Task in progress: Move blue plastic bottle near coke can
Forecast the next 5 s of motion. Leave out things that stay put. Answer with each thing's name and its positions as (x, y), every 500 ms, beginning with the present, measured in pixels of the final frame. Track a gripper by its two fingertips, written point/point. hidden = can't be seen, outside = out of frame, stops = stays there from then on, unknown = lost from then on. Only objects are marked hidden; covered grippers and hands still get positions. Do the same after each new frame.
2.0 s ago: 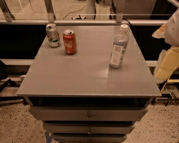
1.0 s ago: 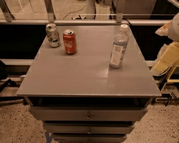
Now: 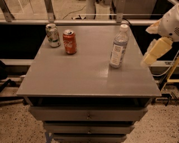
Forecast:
clear plastic water bottle: (119, 47) (119, 47) (119, 47) (119, 47) (119, 47) (119, 47) (119, 47) (118, 45) (117, 42) (117, 37) (116, 37)
robot gripper with yellow fingers: (142, 65)/(146, 30) (134, 62)/(140, 32) (130, 58)/(137, 31) (126, 56)/(134, 31) (125, 55)/(133, 31) (123, 54)/(131, 32) (119, 53)/(127, 33) (114, 48)/(122, 34) (113, 45)/(121, 32) (113, 41)/(120, 28) (112, 41)/(120, 28)

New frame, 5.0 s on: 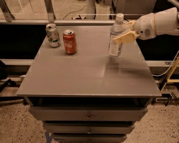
clear plastic water bottle: (116, 37) (110, 35) (103, 34) (96, 32) (89, 31) (86, 33) (83, 35) (81, 35) (81, 35) (80, 35) (82, 35)
robot gripper with yellow fingers: (112, 41)/(120, 28) (106, 39)/(114, 26) (100, 37)/(106, 24) (93, 36)/(99, 23) (87, 34)/(91, 21) (83, 36)/(88, 23) (79, 38)/(84, 25) (78, 38)/(83, 25) (77, 38)/(82, 26) (76, 38)/(81, 26) (78, 41)/(82, 24)

